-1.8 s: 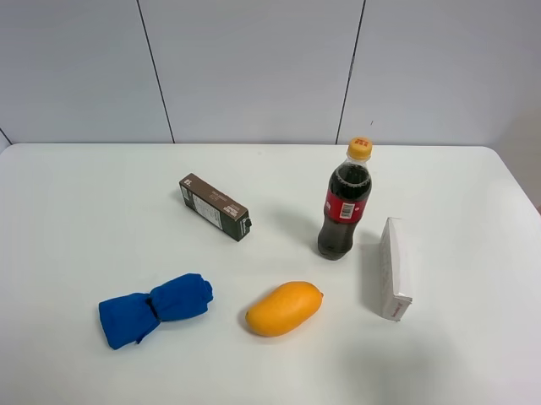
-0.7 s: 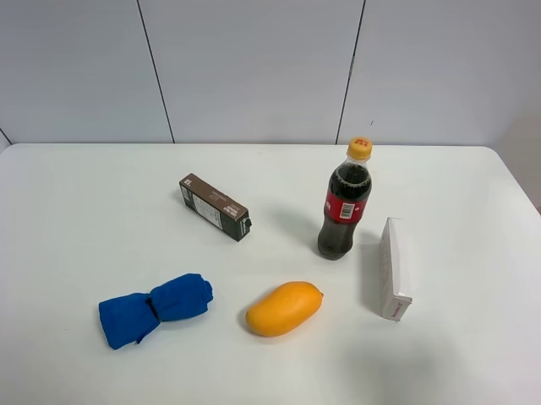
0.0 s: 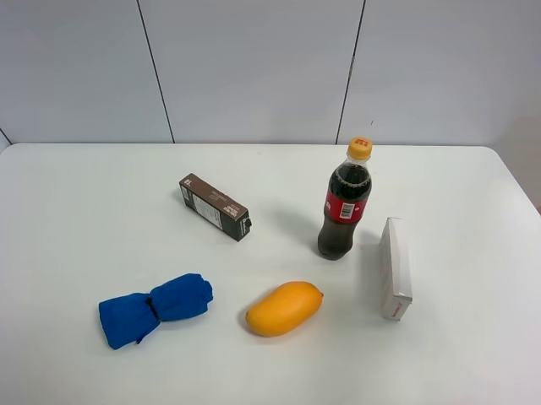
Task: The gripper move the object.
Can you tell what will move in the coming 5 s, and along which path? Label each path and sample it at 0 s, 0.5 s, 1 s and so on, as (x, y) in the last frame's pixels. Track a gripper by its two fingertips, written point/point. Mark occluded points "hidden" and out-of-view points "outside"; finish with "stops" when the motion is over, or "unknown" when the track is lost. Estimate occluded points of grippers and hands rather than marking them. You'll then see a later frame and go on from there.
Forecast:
white cardboard box: (396, 269) (396, 269) (396, 269) (396, 269) (396, 269) (396, 269) (396, 269) (403, 274) (425, 275) (471, 265) (449, 254)
black robot gripper: outside (509, 222)/(517, 224) (460, 212)/(539, 216) (421, 225)/(497, 229) (388, 238)/(460, 241) (382, 248)/(451, 253) (377, 264)/(435, 267) (390, 273)/(428, 272) (415, 273)/(441, 267) (453, 267)/(480, 255) (431, 263)/(455, 250)

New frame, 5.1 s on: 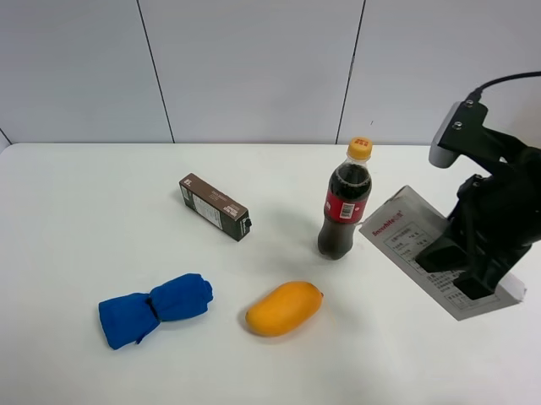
white cardboard box: (442, 252) (383, 229) (323, 206) (271, 196) (252, 234) (245, 253) (245, 261) stops
black robot gripper: (425, 262)/(448, 249) (377, 256)/(392, 238) (328, 250)/(337, 227) (283, 250)/(286, 224) (255, 274)/(256, 251) (247, 290)/(248, 266) (246, 297)/(246, 272) (245, 289)/(247, 257) (269, 251)/(272, 225) (294, 213)/(296, 193) (382, 143)/(409, 136)

